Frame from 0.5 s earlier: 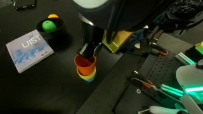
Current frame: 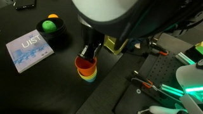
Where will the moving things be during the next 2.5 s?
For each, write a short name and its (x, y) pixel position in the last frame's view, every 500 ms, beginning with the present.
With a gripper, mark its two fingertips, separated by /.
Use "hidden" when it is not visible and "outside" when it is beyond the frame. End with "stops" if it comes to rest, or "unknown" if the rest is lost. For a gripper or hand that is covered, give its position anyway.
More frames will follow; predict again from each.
gripper: (92, 61)/(92, 62) (96, 59)/(90, 67) (96, 59)/(89, 67) (99, 56)/(88, 70) (91, 37)/(81, 52) (92, 13)/(81, 29)

